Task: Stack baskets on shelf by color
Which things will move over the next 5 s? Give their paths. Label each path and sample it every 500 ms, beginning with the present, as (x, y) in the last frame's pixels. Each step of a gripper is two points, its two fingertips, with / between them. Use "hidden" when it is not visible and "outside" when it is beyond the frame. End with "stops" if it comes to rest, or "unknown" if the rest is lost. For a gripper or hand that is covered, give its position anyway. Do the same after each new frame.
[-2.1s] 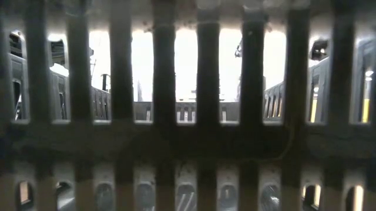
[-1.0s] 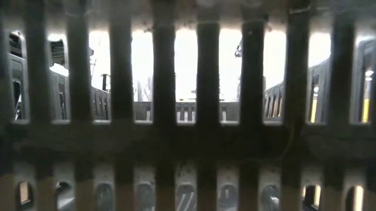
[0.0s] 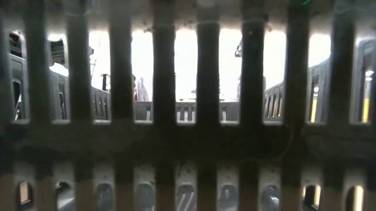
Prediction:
yellow plastic basket: hidden hidden hidden hidden hidden hidden (346, 77) (309, 64) (300, 71) (308, 78) (317, 85)

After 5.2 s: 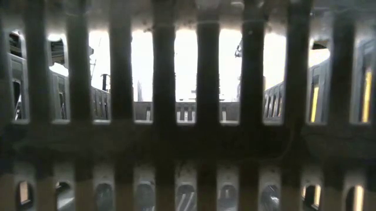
yellow plastic basket: (320, 88) (320, 104) stops
left gripper: outside outside outside (162, 63)/(178, 57) (151, 81)/(182, 67) (157, 95)/(180, 84) (167, 105)/(179, 99) (177, 106)/(190, 101) (192, 105)/(202, 100) (196, 105)/(203, 101) (195, 103)/(202, 100)

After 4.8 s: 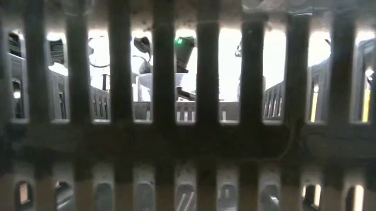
yellow plastic basket: hidden hidden (172, 81) (181, 46) (226, 30) (288, 35) (309, 47) (326, 57) (328, 62) stops
left gripper: (196, 105)/(203, 102) (194, 100)/(201, 97) (198, 72)/(203, 69) outside outside outside outside outside (296, 61)/(304, 57) (287, 64)/(302, 57) outside

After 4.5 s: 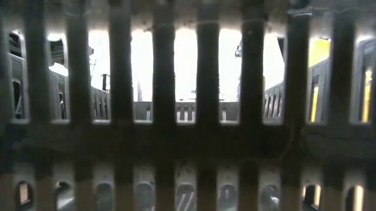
yellow plastic basket: (325, 63) (325, 63) (325, 63) (325, 63) (325, 63) (325, 63) (326, 65) (328, 67) (328, 68) (328, 70) (326, 79)
right gripper: outside outside outside outside outside outside outside (307, 51)/(314, 49) (308, 57)/(315, 55) (309, 61)/(316, 60) outside

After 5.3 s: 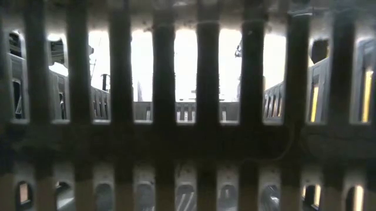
yellow plastic basket: (324, 87) (323, 91) (322, 95) (321, 99) stops
right gripper: outside outside outside outside outside outside outside (191, 83)/(213, 81) (193, 95)/(209, 93) (193, 107)/(213, 105) (198, 111)/(214, 109)

